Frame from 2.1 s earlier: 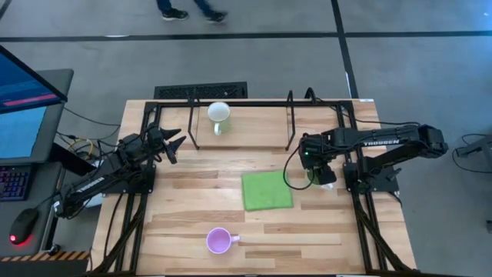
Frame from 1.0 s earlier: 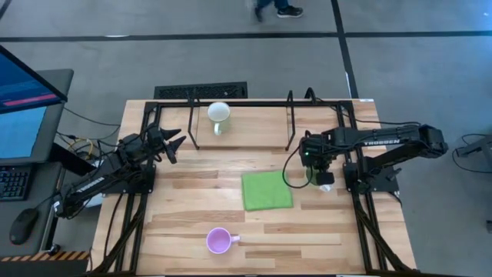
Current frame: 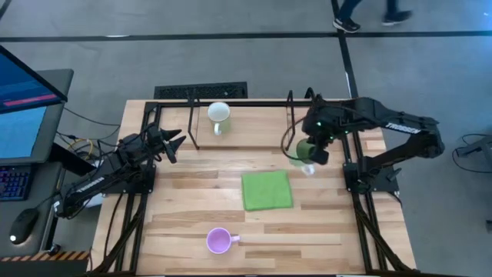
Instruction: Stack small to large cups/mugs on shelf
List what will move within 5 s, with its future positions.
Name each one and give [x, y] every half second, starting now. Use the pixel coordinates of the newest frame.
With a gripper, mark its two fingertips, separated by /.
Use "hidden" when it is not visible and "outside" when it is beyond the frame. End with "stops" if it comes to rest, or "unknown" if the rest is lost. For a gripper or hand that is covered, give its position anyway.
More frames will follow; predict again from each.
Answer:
white mug with green interior: [301, 156] [281, 139] [260, 127] [252, 120] [249, 120] stops
robot's left gripper: [182, 131]/[186, 136] [183, 132]/[187, 138] [184, 133]/[188, 139] [184, 134]/[188, 140] [185, 135]/[188, 142] [186, 136]/[189, 143] stops
robot's right gripper: [308, 141]/[308, 141] [285, 126]/[286, 126] [263, 115]/[264, 115] [259, 110]/[259, 110] [253, 110]/[253, 109] [253, 110]/[253, 110] [253, 109]/[253, 109] [252, 111]/[252, 111] stops

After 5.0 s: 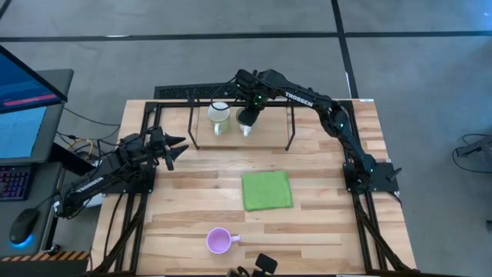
robot's left gripper: [186, 139]/[189, 146] [186, 139]/[189, 146] [187, 140]/[189, 147] [187, 140]/[189, 147] [187, 140]/[189, 147] [187, 143]/[189, 151] [185, 141]/[186, 149] [185, 142]/[186, 150] [185, 146]/[185, 155] [177, 160]/[172, 169] [179, 149]/[175, 159]
robot's right gripper: [251, 114]/[253, 110] [251, 113]/[255, 107] [251, 113]/[256, 105] [252, 104]/[258, 96] [261, 92]/[267, 82] [282, 104]/[289, 92] [290, 134]/[294, 122] [292, 164]/[293, 153] [295, 171]/[295, 161] [295, 171]/[295, 161] [294, 166]/[295, 156]

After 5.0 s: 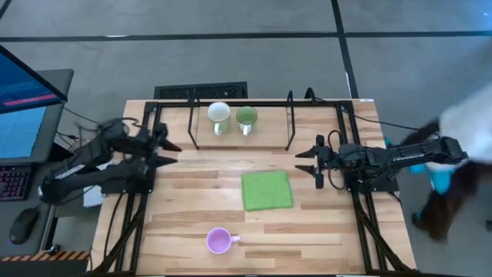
robot's left gripper: [182, 150]/[178, 159] [207, 168]/[205, 177] [212, 196]/[216, 204] [213, 223]/[221, 227] [208, 237]/[218, 239] [203, 241]/[213, 242] [203, 241]/[213, 242] [204, 240]/[214, 241] [207, 241]/[217, 243] [213, 239]/[222, 242] [212, 240]/[221, 242]

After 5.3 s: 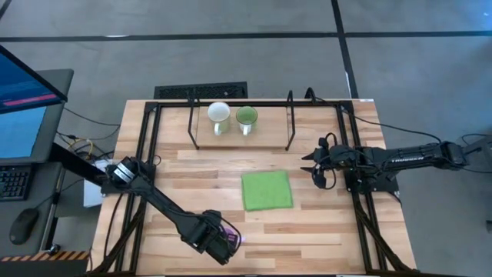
purple mug: [227, 240] [229, 242] [233, 227] [239, 185] [245, 170] [246, 174] [247, 190] [248, 204] [248, 213] [249, 223] [249, 225]
robot's left gripper: [213, 240]/[219, 241] [214, 239]/[215, 239] [223, 220]/[223, 220] [231, 174]/[231, 174] [240, 157]/[240, 157] [241, 159]/[241, 159] [241, 176]/[241, 176] [249, 190]/[249, 190] [256, 206]/[256, 206] [254, 209]/[254, 209] [252, 211]/[252, 211]
robot's right gripper: [300, 168]/[301, 159] [300, 168]/[301, 159] [300, 168]/[301, 159] [300, 167]/[301, 158] [300, 163]/[302, 154] [298, 158]/[301, 149] [298, 153]/[302, 146] [298, 154]/[302, 146] [300, 156]/[304, 148] stops

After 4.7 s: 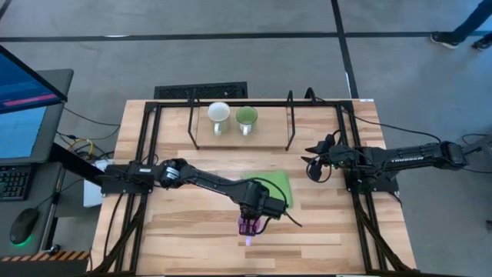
robot's left gripper: [251, 212]/[251, 212] [251, 211]/[251, 212] [252, 210]/[252, 212] [250, 209]/[249, 218] [247, 203]/[248, 217] [246, 196]/[247, 211] [228, 143]/[234, 159] [194, 138]/[202, 152] [187, 148]/[193, 161] [183, 148]/[187, 160] [182, 149]/[187, 162]
robot's right gripper: [301, 157]/[305, 150] [301, 157]/[305, 150] [301, 157]/[305, 150] [301, 157]/[305, 150] [301, 158]/[306, 150] [302, 158]/[306, 150] [298, 160]/[301, 152] [296, 160]/[298, 152] [295, 163]/[295, 153] [284, 175]/[284, 164] [263, 194]/[262, 183]

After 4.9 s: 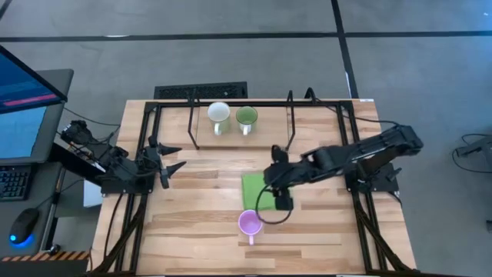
purple mug: [251, 224] [251, 224] [251, 224] [251, 224] [251, 225] [251, 229] [251, 229] [251, 230] [251, 230] [251, 230] [249, 235]
robot's left gripper: [183, 149]/[187, 161] [184, 154]/[187, 166] [184, 155]/[187, 168] stops
robot's right gripper: [265, 191]/[264, 179] [254, 205]/[252, 193] [252, 213]/[250, 201] [250, 216]/[249, 207] [250, 216]/[249, 207] [248, 217]/[248, 210] [249, 219]/[249, 213] [249, 222]/[249, 216] [249, 221]/[249, 217] [249, 221]/[249, 217] [248, 223]/[248, 223]

